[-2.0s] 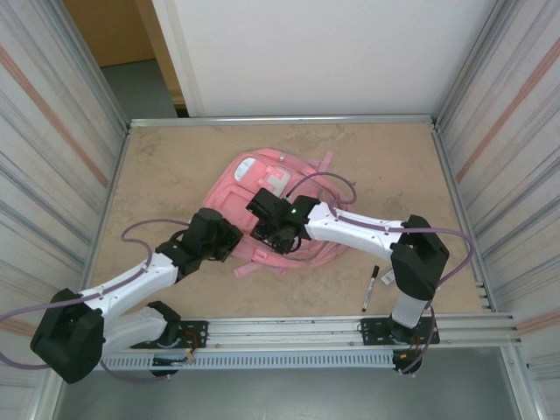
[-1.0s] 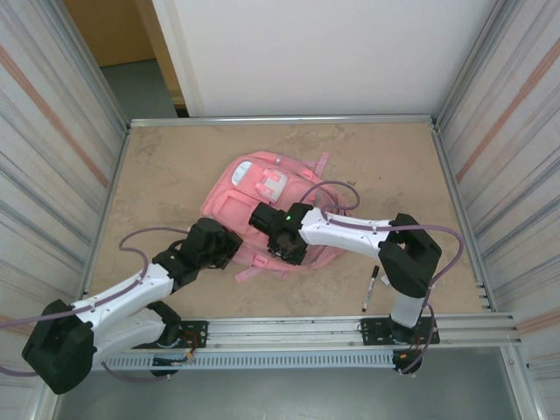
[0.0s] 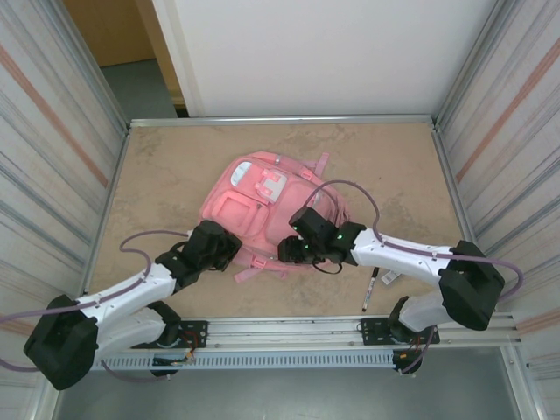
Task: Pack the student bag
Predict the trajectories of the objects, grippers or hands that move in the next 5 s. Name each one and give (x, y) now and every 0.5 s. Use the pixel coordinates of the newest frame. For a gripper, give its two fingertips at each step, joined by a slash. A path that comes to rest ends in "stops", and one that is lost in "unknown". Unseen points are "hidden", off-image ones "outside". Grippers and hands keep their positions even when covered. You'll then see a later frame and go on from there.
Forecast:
pink backpack: (272, 213) (272, 213) (270, 213) (270, 213) (270, 212) (271, 211) (271, 211) (270, 211) (263, 210) (260, 211) (258, 211)
robot's right gripper: (281, 253)/(294, 254) (277, 256)/(291, 259) (275, 254)/(287, 257) (271, 252)/(281, 255) (282, 247)/(289, 249) (280, 244)/(287, 246) (278, 245)/(282, 246) (276, 246)/(284, 245) (275, 245)/(280, 243) (272, 248)/(277, 247) (267, 249)/(276, 243)

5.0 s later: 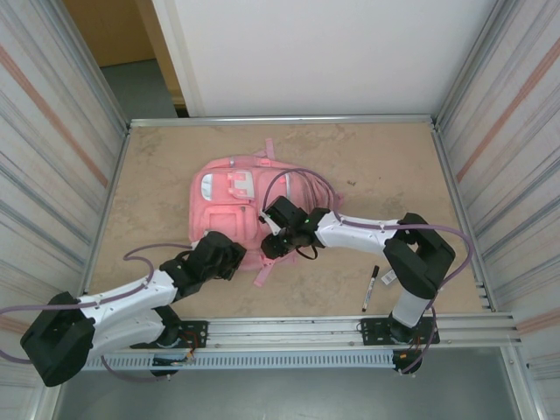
robot's right gripper: (267, 249)/(276, 243) (264, 239)/(271, 236) (265, 238)/(273, 233) (274, 234)/(282, 232) (273, 239)/(281, 239) (269, 249)/(279, 247) (274, 245)/(284, 245) (270, 239)/(280, 238) (272, 239)/(282, 237) (271, 239)/(279, 238) (272, 238)/(277, 238)

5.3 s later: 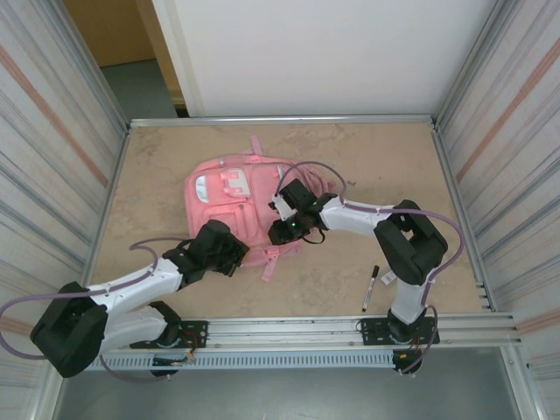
pink backpack: (254, 208) (253, 207) (263, 203) (269, 205) (268, 204) (263, 203) (260, 202) (261, 197) (252, 184) stops
robot's left gripper: (248, 250)/(248, 250) (245, 248)/(245, 248) (229, 234)/(229, 233) (218, 230)/(231, 213) (237, 237)/(263, 223) (233, 239)/(247, 225) (227, 218)/(227, 218) (220, 210)/(220, 210) (206, 193)/(215, 185) (234, 220)/(247, 214) (230, 227)/(241, 219)
robot's right gripper: (271, 240)/(276, 238) (271, 237)/(272, 237) (308, 221)/(308, 221) (297, 219)/(297, 219) (292, 215)/(292, 215) (283, 222)/(283, 222) (296, 219)/(296, 219) (320, 210)/(320, 210) (288, 213)/(296, 210) (303, 215)/(316, 211) (299, 212)/(311, 209)

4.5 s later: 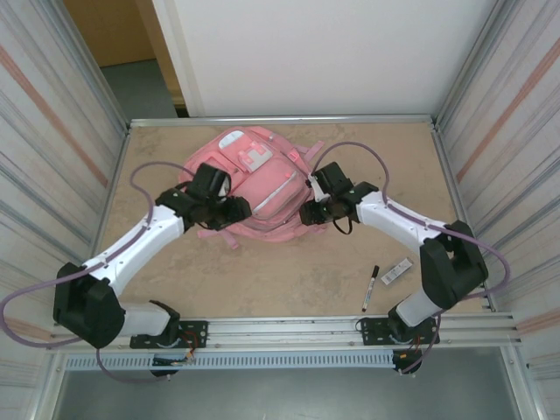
pink backpack: (251, 184) (251, 184) (251, 184) (249, 185) (247, 187) (246, 189) (246, 192) (245, 195) (245, 198) stops
robot's left gripper: (232, 217)/(245, 212) (229, 227)/(241, 219) (240, 225)/(245, 222) (234, 202)/(234, 202) (222, 216)/(223, 215) (234, 213)/(262, 216) (246, 214)/(260, 222) (258, 205)/(258, 205) (250, 201)/(251, 201) (254, 207)/(254, 207) (252, 208)/(252, 208)
robot's right gripper: (304, 215)/(317, 212) (299, 211)/(311, 209) (301, 212)/(313, 209) (306, 202)/(328, 194) (283, 222)/(299, 212) (316, 196)/(340, 192) (327, 201)/(352, 198) (303, 218)/(320, 207) (272, 242)/(283, 225) (266, 242)/(273, 233) (271, 236)/(271, 236)

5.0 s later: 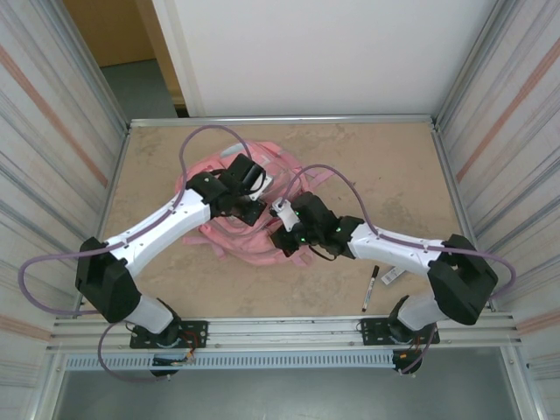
pink backpack: (246, 201) (248, 197) (248, 194) (248, 192) (248, 192) (248, 194) (249, 198) (252, 201) (254, 203) (265, 204) (278, 204)
robot's left gripper: (252, 208)/(252, 208) (253, 218)/(270, 233) (271, 237)/(273, 245) (269, 227)/(272, 235) (264, 217)/(271, 236) (269, 227)/(269, 228) (265, 232)/(265, 233) (267, 237)/(267, 237) (263, 234)/(264, 234) (243, 223)/(244, 223) (193, 216)/(211, 213)
robot's right gripper: (271, 236)/(271, 236) (283, 236)/(283, 236) (284, 237)/(284, 236) (286, 234)/(286, 234) (286, 234)/(286, 234) (287, 235)/(287, 235) (280, 241)/(287, 235) (272, 247)/(280, 241) (289, 230)/(290, 230) (302, 222)/(302, 222) (262, 249)/(262, 248)

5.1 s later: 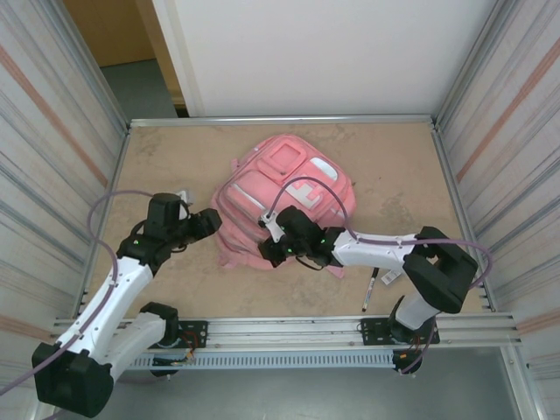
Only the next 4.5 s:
pink backpack: (281, 204) (274, 207) (266, 210) (263, 210) (261, 209) (260, 207) (263, 207) (267, 206) (275, 215) (275, 221)
robot's left gripper: (201, 224)/(217, 217) (219, 237)/(229, 226) (220, 227)/(220, 227) (215, 224)/(215, 223) (213, 225)/(217, 223) (214, 218)/(224, 213) (212, 220)/(223, 214) (227, 212)/(227, 211) (242, 209)/(242, 209) (237, 216)/(237, 215)
robot's right gripper: (259, 248)/(259, 248) (249, 253)/(249, 253) (247, 255)/(247, 255) (294, 231)/(296, 230) (310, 223)/(319, 219) (313, 220)/(326, 213) (308, 221)/(321, 214) (293, 231)/(304, 222) (286, 236)/(296, 227) (287, 247)/(295, 234)

